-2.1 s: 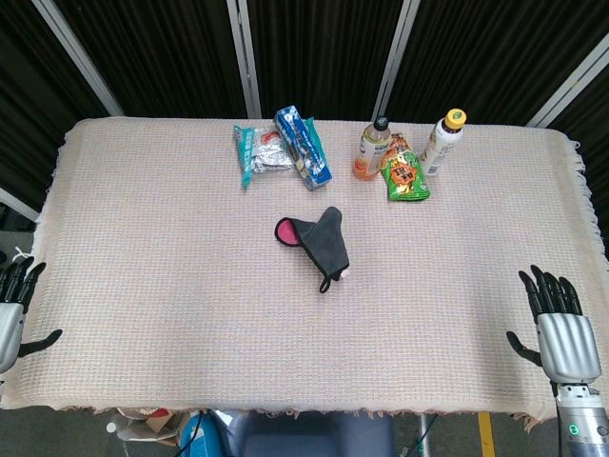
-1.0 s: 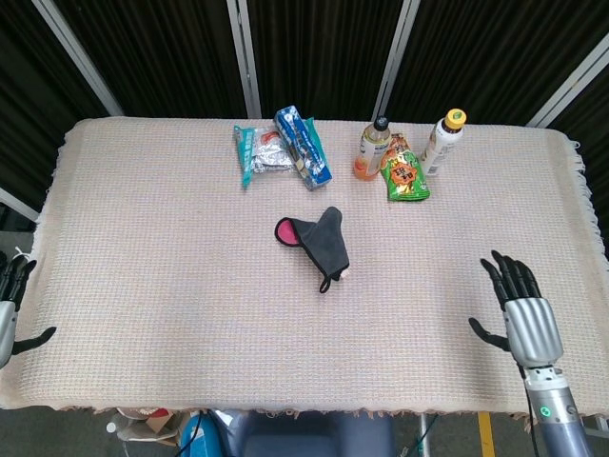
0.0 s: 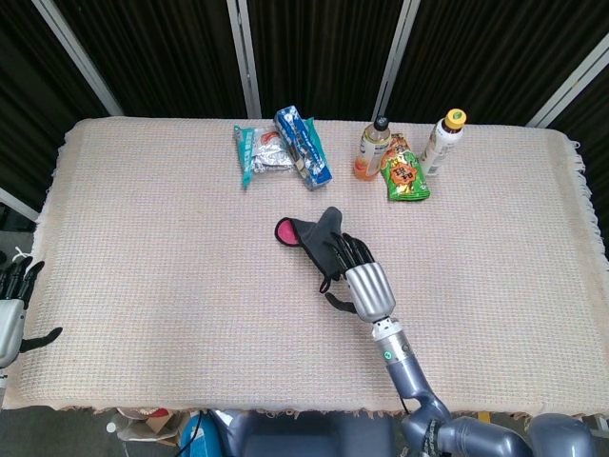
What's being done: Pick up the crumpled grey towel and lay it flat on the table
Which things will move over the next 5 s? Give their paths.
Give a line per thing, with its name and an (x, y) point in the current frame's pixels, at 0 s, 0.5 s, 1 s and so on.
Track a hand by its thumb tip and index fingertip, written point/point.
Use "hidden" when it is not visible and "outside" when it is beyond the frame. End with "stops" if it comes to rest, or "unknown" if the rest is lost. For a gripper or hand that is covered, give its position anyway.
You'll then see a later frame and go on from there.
grey and pink towel: (320, 242) (320, 242) (320, 242) (320, 242) (320, 242) (319, 239) (318, 239) (319, 239) (327, 242) (342, 246) (336, 228)
left robot hand: (61, 328)/(44, 262) (61, 329)/(44, 263) (62, 329)/(44, 263) (64, 330)/(46, 264) (68, 330)/(50, 264) (66, 329)/(48, 263) (69, 331)/(51, 264) (70, 331)/(53, 265) (73, 331)/(56, 265) (76, 330)/(61, 265) (77, 328)/(61, 263)
right robot hand: (326, 294)/(325, 244) (324, 287)/(324, 241) (325, 283)/(324, 238) (327, 281)/(328, 236) (330, 284)/(331, 238) (326, 270)/(329, 224) (337, 269)/(337, 239) (341, 273)/(339, 250) (342, 251)/(340, 233) (345, 210)/(345, 201) (335, 182)/(336, 174)

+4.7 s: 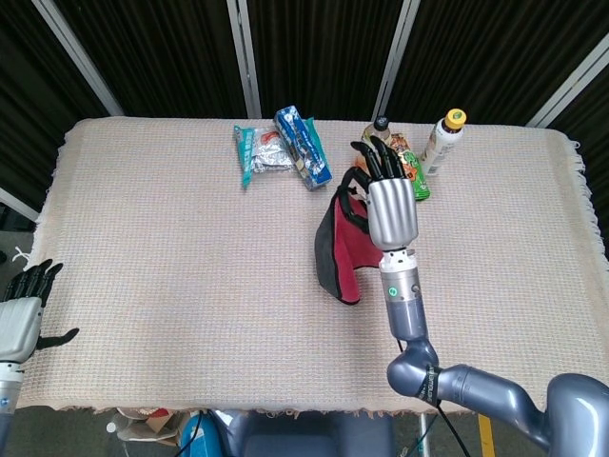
grey and pink towel: (347, 244) (329, 217) (306, 210) (290, 212) (288, 212) (284, 210) (272, 209) (264, 208) (268, 210) stops
left robot hand: (78, 329)/(63, 265) (77, 327)/(60, 262) (81, 317)/(61, 253) (116, 288)/(98, 224) (160, 262)/(158, 199) (194, 249)/(192, 186) (221, 247)/(214, 183) (239, 249)/(233, 187) (251, 248)/(245, 192) (262, 254)/(249, 201) (253, 247)/(235, 188)
right robot hand: (342, 195)/(343, 188) (331, 173)/(332, 164) (308, 167)/(308, 157) (286, 171)/(286, 161) (281, 171)/(281, 161) (274, 168)/(273, 158) (261, 166)/(260, 157) (255, 166)/(254, 156) (255, 168)/(254, 158) (253, 169)/(253, 160) (262, 166)/(261, 158)

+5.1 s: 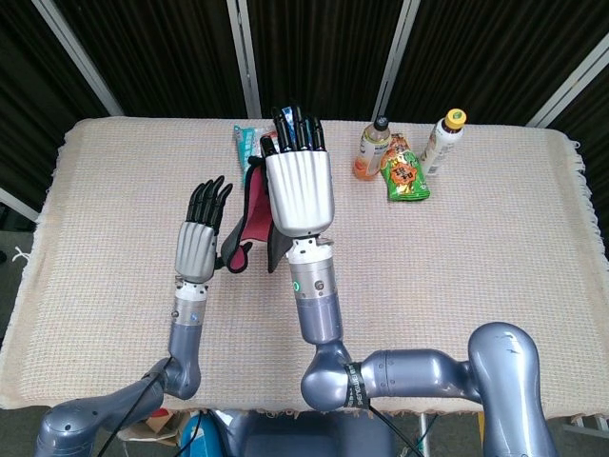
grey and pink towel: (266, 215) (275, 210) (279, 210) (282, 209) (281, 208) (280, 208) (278, 205) (290, 197) (298, 190) (309, 192) (304, 218)
left robot hand: (250, 245)/(231, 185) (219, 245)/(195, 189) (232, 237)/(221, 196) (233, 234)/(225, 217) (226, 230)/(218, 225) (216, 223)/(213, 221) (208, 208)/(204, 205) (213, 184)/(209, 180) (229, 168)/(226, 163) (248, 178)/(245, 173) (242, 222)/(238, 216)
right robot hand: (265, 166)/(264, 157) (273, 171)/(273, 162) (277, 173)/(277, 163) (285, 172)/(285, 162) (287, 173)/(287, 163) (290, 175)/(290, 166) (314, 173)/(315, 165) (349, 162)/(351, 155) (367, 151)/(370, 143) (375, 158)/(377, 152) (369, 201)/(371, 195)

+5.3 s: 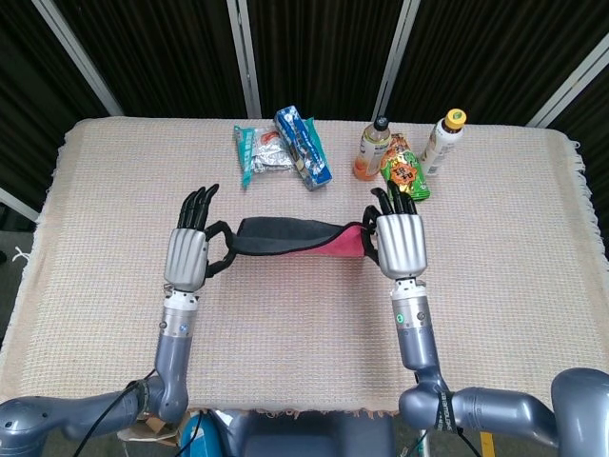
grey and pink towel: (299, 238) (301, 255) (306, 267) (309, 273) (309, 278) (309, 282) (311, 288) (312, 292) stops
left robot hand: (234, 251)/(230, 247) (236, 281)/(232, 277) (245, 305)/(241, 299) (250, 315)/(246, 310) (252, 321)/(249, 316) (255, 327)/(255, 314) (254, 331)/(256, 294) (246, 337)/(250, 281) (243, 350)/(256, 299) (245, 363)/(269, 326) (245, 375)/(271, 346)
right robot hand: (364, 231)/(366, 225) (373, 261)/(374, 255) (385, 282)/(386, 275) (388, 294)/(389, 287) (381, 306)/(382, 299) (380, 312)/(379, 302) (385, 318)/(380, 288) (390, 324)/(388, 276) (408, 320)/(410, 268) (417, 314)/(420, 261) (415, 314)/(419, 261)

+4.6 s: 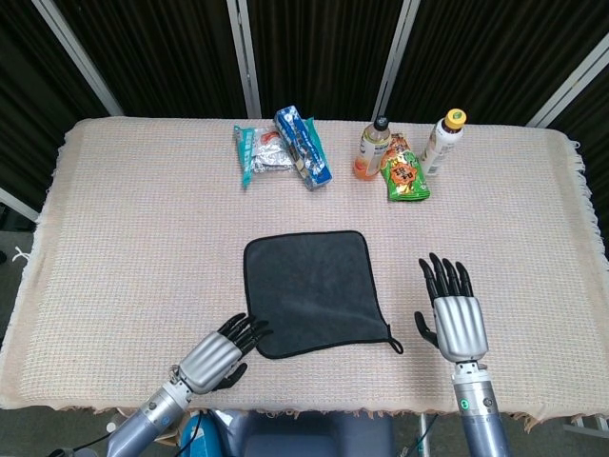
left robot hand: (245, 365)/(271, 331) (245, 378)/(271, 350) (241, 388)/(267, 363) (236, 393)/(265, 361) (227, 382)/(256, 339) (220, 335)/(245, 294) (224, 301)/(248, 265) (229, 290)/(252, 256) (227, 287)/(249, 253) (218, 284)/(240, 249) (215, 291)/(237, 243)

